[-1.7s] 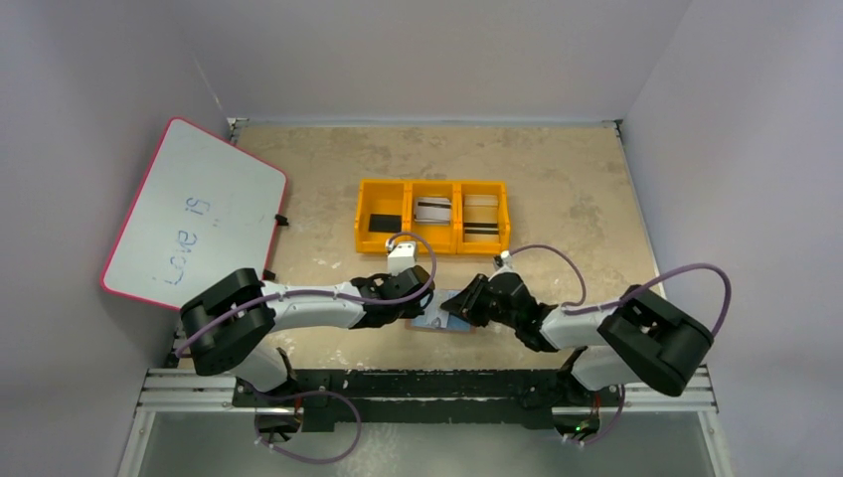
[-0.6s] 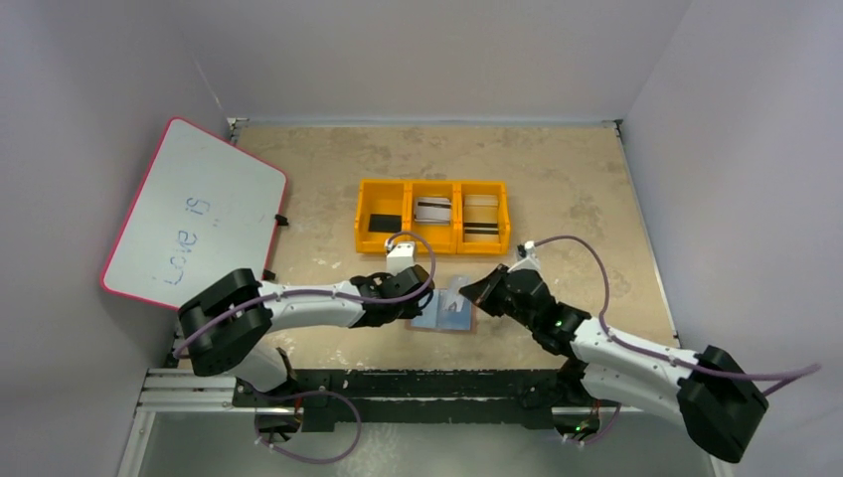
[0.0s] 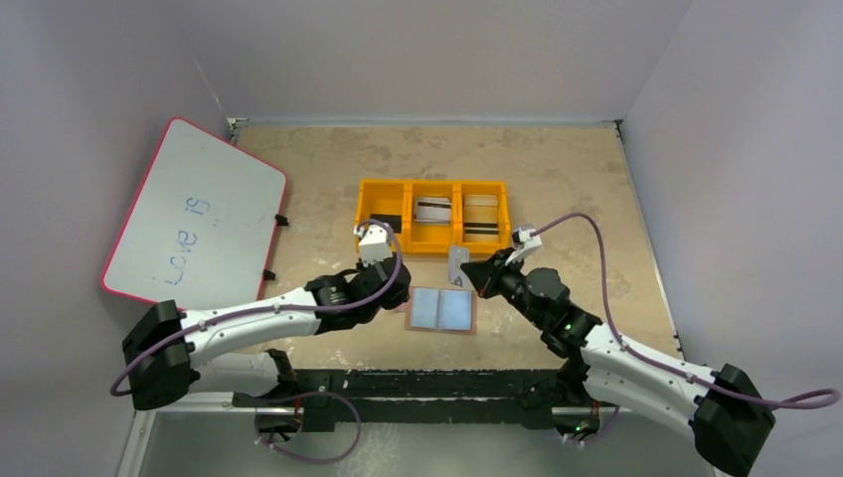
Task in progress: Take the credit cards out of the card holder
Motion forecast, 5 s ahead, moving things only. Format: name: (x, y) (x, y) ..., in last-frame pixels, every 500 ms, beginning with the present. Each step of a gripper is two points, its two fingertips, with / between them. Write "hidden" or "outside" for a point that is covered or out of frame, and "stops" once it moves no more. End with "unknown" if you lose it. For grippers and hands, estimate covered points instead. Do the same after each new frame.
robot's left gripper: (395, 282)/(406, 281) (340, 275)/(366, 269) (294, 254)/(325, 242) (277, 257)/(310, 244) (273, 257)/(306, 243) (273, 257)/(306, 243) (267, 257)/(300, 241) (269, 256)/(302, 242) stops
robot's right gripper: (462, 264)/(462, 264) (432, 263)/(432, 263) (432, 224)/(432, 224) (432, 194)/(432, 194) (426, 202)/(426, 202) (427, 201)/(427, 201) (429, 205)/(430, 201) (422, 207)/(425, 189) (424, 219)/(428, 195) (428, 209)/(433, 186) (426, 212)/(431, 189)

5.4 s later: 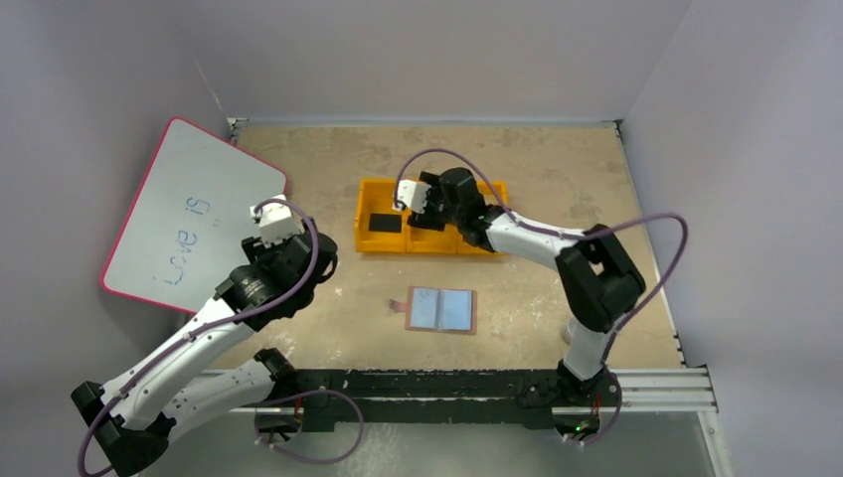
robot's left gripper: (275, 256)/(308, 243) (281, 255)/(314, 243) (337, 262)/(365, 255) (374, 275)/(397, 271) (380, 280)/(402, 277) (363, 273)/(384, 267) (370, 284)/(391, 280) (391, 297)/(410, 294) (393, 302)/(411, 298) stops
robot's right gripper: (422, 207)/(430, 180) (429, 219)/(455, 204) (438, 285)/(453, 288) (424, 297)/(439, 299) (412, 297)/(428, 299) (412, 295)/(419, 295) (417, 296)/(417, 296) (418, 301)/(423, 302) stops

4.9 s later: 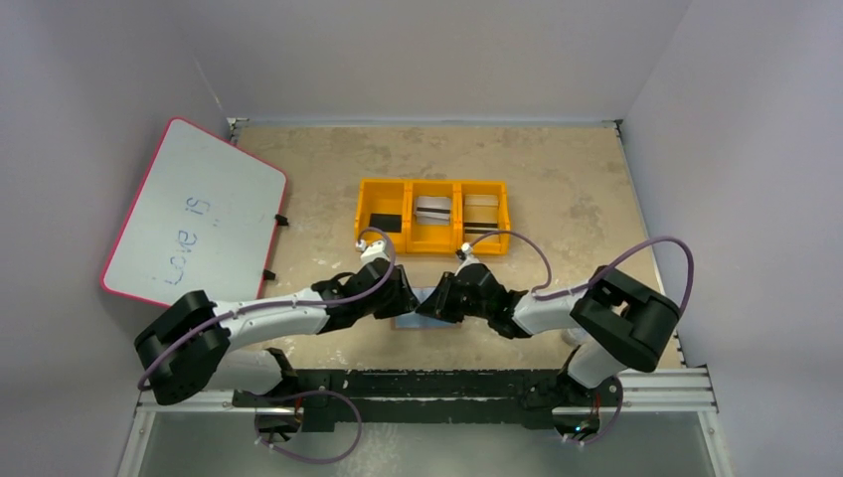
robot's left gripper: (404, 306)/(417, 302) (390, 304)/(405, 299) (395, 308)/(410, 303) (399, 307)/(410, 304) (411, 303)/(420, 300) (416, 299)/(425, 296) (427, 293)/(435, 290) (434, 294)/(442, 291) (432, 292)/(441, 289) (412, 285)/(422, 282) (400, 296)/(411, 293)
robot's right gripper: (416, 309)/(418, 310) (415, 302)/(421, 303) (411, 305)/(419, 306) (413, 307)/(417, 308) (415, 301)/(423, 303) (423, 303)/(437, 305) (441, 299)/(452, 303) (448, 301)/(459, 304) (444, 295)/(449, 296) (441, 304)/(448, 305) (419, 302)/(425, 303)

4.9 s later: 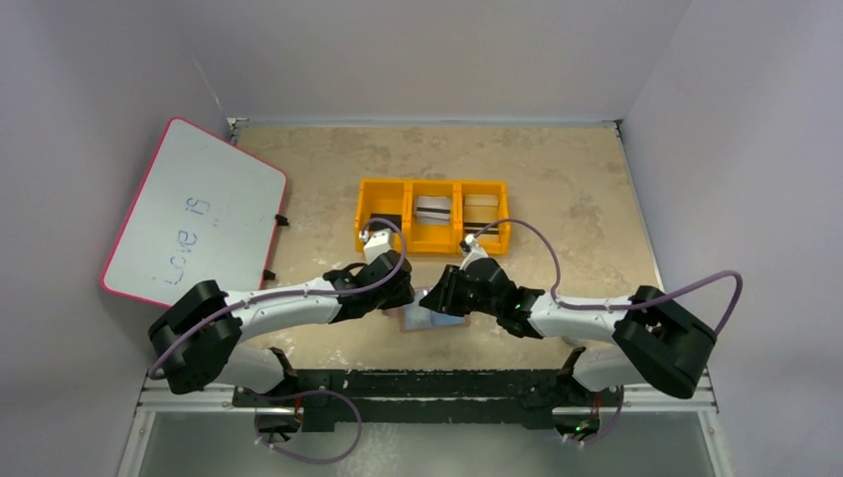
robot's left gripper: (401, 295)/(412, 292) (399, 304)/(409, 302) (401, 305)/(409, 304) (403, 304)/(406, 304) (406, 303)/(408, 303) (406, 303)/(408, 303) (406, 303)/(407, 302) (406, 302)/(408, 302) (408, 312)/(416, 312) (408, 316)/(416, 315) (417, 317)/(423, 316)

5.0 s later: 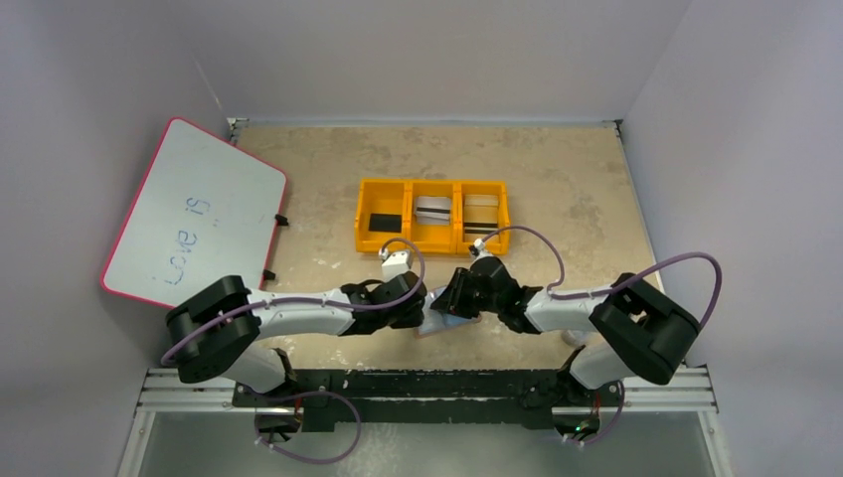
robot's right gripper: (430, 306)/(435, 308) (431, 308)/(436, 309) (435, 310)/(436, 310) (437, 309)/(437, 309) (445, 311)/(445, 311) (447, 316)/(447, 316) (443, 314)/(447, 316) (441, 312)/(441, 312) (447, 310)/(447, 310) (453, 313)/(453, 314) (447, 308)/(449, 310)

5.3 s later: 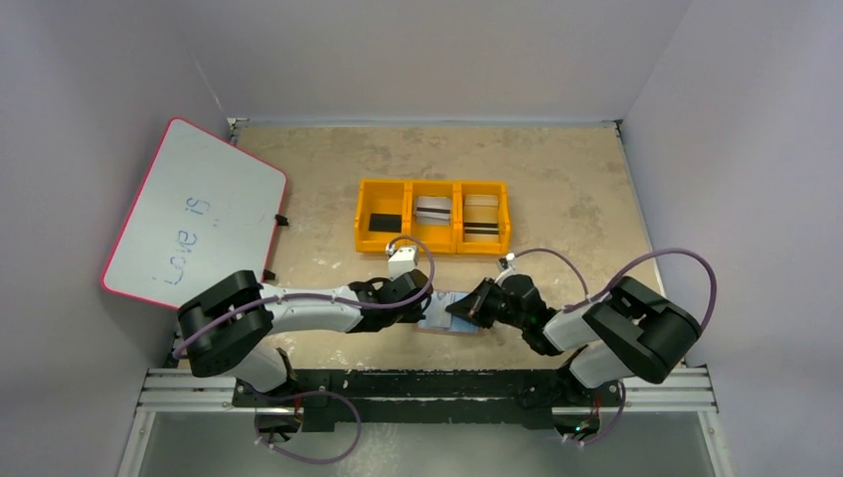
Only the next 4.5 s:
silver credit card: (440, 311) (456, 295) (475, 272) (469, 258) (455, 235) (434, 214) hidden hidden hidden hidden
robot's left gripper: (420, 309)/(420, 309) (419, 308)/(419, 308) (413, 302)/(417, 301) (391, 273)/(406, 271) (325, 246)/(355, 237) (282, 252)/(315, 240) (281, 252)/(314, 242) (268, 254)/(301, 241) (254, 256)/(285, 240) (255, 256)/(286, 240)
robot's right gripper: (447, 308)/(447, 308) (465, 300)/(465, 300) (479, 273)/(479, 273) (476, 259)/(476, 259) (461, 237)/(461, 237) (438, 204)/(438, 204) (433, 198)/(433, 198) stops

